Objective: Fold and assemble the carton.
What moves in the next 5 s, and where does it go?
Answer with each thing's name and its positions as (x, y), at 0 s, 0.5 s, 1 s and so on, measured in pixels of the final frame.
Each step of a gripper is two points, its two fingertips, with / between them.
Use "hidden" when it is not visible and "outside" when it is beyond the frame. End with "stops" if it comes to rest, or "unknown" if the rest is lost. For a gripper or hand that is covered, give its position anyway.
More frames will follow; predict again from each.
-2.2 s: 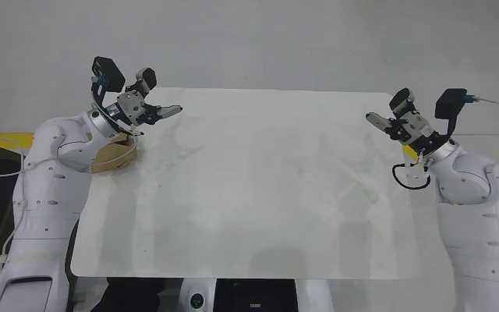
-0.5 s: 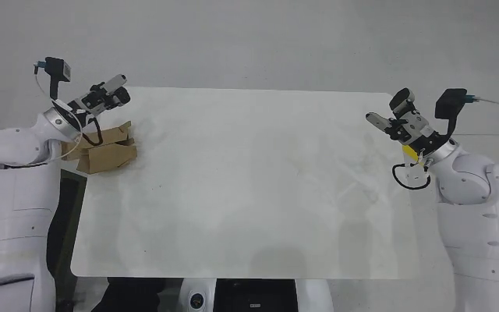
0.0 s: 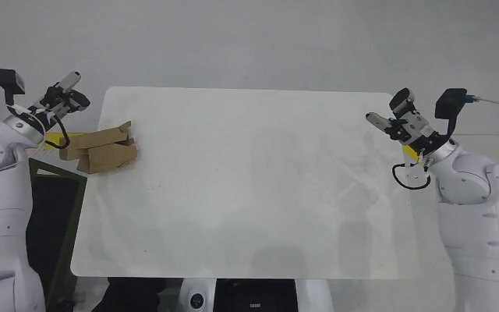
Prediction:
brown cardboard carton: (103, 148) (103, 148) (103, 148) (103, 148) (104, 148) (99, 139) (100, 115) (124, 95) (173, 109) (211, 140) (226, 165)
robot's left gripper: (83, 97)/(75, 74) (30, 114)/(23, 86) (28, 146)/(22, 118) (60, 159)/(59, 135) (70, 152)/(68, 135) (68, 135)/(68, 135) (54, 104)/(53, 104) (75, 65)/(75, 65) (151, 74)/(151, 74) (197, 104)/(197, 104) (218, 127)/(218, 127)
robot's right gripper: (367, 117)/(394, 92) (367, 117)/(394, 92) (367, 117)/(394, 92) (367, 117)/(394, 92) (367, 117)/(394, 92) (367, 117)/(394, 92) (367, 117)/(394, 92) (367, 117)/(394, 92) (367, 117)/(394, 92) (366, 118)/(393, 93) (321, 143)/(331, 119)

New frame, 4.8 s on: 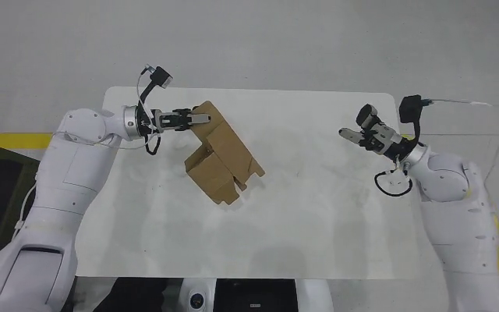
brown cardboard carton: (221, 156) (234, 177) (243, 182) (247, 182) (250, 185) (250, 186) (248, 181) (248, 172) (250, 158) (253, 144) (254, 136)
robot's left gripper: (211, 118)/(211, 118) (231, 140)/(231, 140) (245, 145)/(245, 145) (247, 142)/(247, 142) (251, 144)/(251, 144) (252, 144)/(252, 145) (249, 141)/(250, 141) (229, 117)/(224, 117) (225, 133)/(219, 135) (227, 146)/(221, 149) (230, 155)/(226, 157)
robot's right gripper: (340, 133)/(357, 109) (298, 156)/(302, 135) (278, 161)/(276, 146) (279, 155)/(275, 142) (270, 165)/(265, 152) (254, 172)/(253, 163) (245, 170)/(245, 169) (252, 152)/(252, 152) (258, 129)/(258, 129) (261, 124)/(261, 124) (262, 121)/(262, 121)

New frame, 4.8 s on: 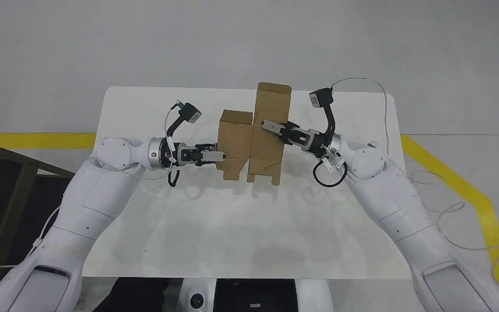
brown cardboard carton: (254, 136) (253, 136) (252, 136) (253, 153) (255, 175) (256, 185) (257, 180) (262, 158) (264, 140) stops
robot's left gripper: (228, 153)/(223, 156) (234, 158)/(233, 159) (231, 158)/(231, 158) (226, 176)/(226, 176) (228, 198)/(228, 198) (228, 200)/(228, 201) (228, 198)/(228, 199) (217, 153)/(210, 156) (219, 138)/(208, 132) (219, 138)/(199, 125) (220, 136)/(201, 122)
robot's right gripper: (262, 122)/(262, 122) (262, 120)/(262, 120) (270, 130)/(266, 126) (290, 149)/(283, 143) (292, 167)/(285, 159) (278, 171)/(274, 167) (275, 165)/(274, 165) (283, 139)/(283, 139) (283, 128)/(283, 128) (285, 126)/(285, 126) (281, 128)/(281, 128)

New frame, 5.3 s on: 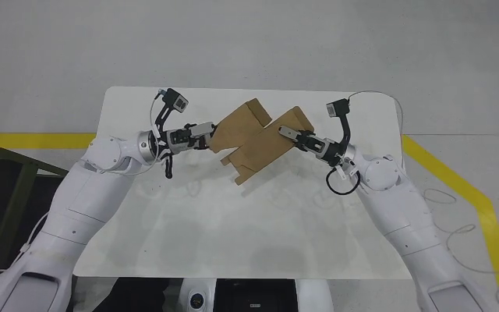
brown cardboard carton: (258, 139) (257, 139) (257, 140) (258, 139) (257, 139) (251, 138) (240, 155) (244, 165) (246, 171) (249, 172) (252, 173)
robot's left gripper: (223, 137)/(211, 126) (224, 140)/(216, 129) (228, 139)/(226, 134) (226, 142)/(224, 137) (228, 142)/(228, 140) (225, 138)/(225, 138) (229, 158)/(229, 158) (232, 171)/(232, 171) (233, 172)/(233, 172) (235, 175)/(235, 175) (234, 177)/(234, 178)
robot's right gripper: (279, 128)/(279, 128) (278, 128)/(278, 128) (277, 129)/(277, 129) (278, 129)/(278, 129) (277, 129)/(277, 129) (292, 131)/(290, 129) (300, 154)/(281, 141) (273, 156)/(267, 152) (265, 161)/(262, 157) (257, 160)/(254, 157) (259, 162)/(257, 161)

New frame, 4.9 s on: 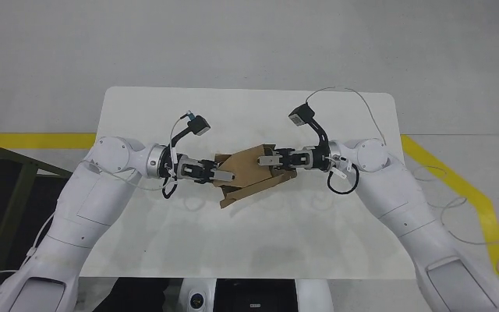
brown cardboard carton: (251, 173) (254, 175) (256, 175) (256, 172) (256, 170) (251, 175) (250, 175) (250, 174) (247, 177) (248, 170) (252, 154)
robot's left gripper: (235, 177)/(235, 177) (235, 178)/(235, 178) (235, 178)/(235, 179) (227, 169)/(215, 171) (230, 170)/(207, 164) (235, 173)/(219, 170) (237, 176)/(221, 176) (229, 167)/(215, 163) (222, 159)/(209, 151) (222, 158)/(208, 152) (226, 164)/(212, 160)
robot's right gripper: (259, 161)/(256, 160) (253, 168)/(251, 167) (248, 170)/(248, 170) (248, 167)/(248, 167) (246, 166)/(246, 166) (239, 171)/(239, 171) (238, 171)/(238, 171) (243, 169)/(243, 169) (242, 175)/(242, 175) (240, 173)/(240, 172) (249, 152)/(249, 152)

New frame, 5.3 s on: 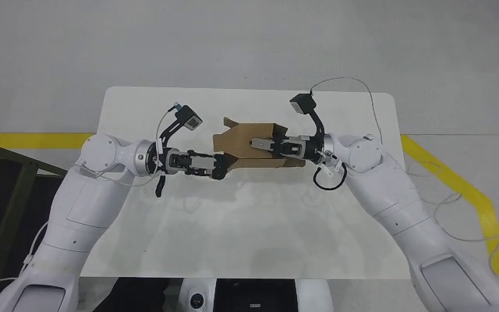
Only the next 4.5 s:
brown cardboard carton: (255, 144) (249, 140) (245, 143) (246, 140) (249, 139) (260, 147) (261, 153) (255, 156) (253, 155) (251, 153)
robot's left gripper: (227, 168)/(213, 164) (231, 173)/(217, 170) (232, 173)/(214, 169) (230, 171)/(212, 168) (230, 169)/(213, 165) (211, 149)/(201, 147) (208, 149)/(215, 155) (218, 154)/(226, 164) (220, 153)/(226, 163) (219, 151)/(224, 160)
robot's right gripper: (250, 142)/(250, 142) (243, 137)/(243, 137) (240, 141)/(240, 140) (240, 142)/(240, 142) (242, 142)/(242, 142) (257, 145)/(257, 145) (260, 152)/(259, 152) (254, 155)/(254, 155) (244, 163)/(244, 163) (241, 163)/(240, 163)

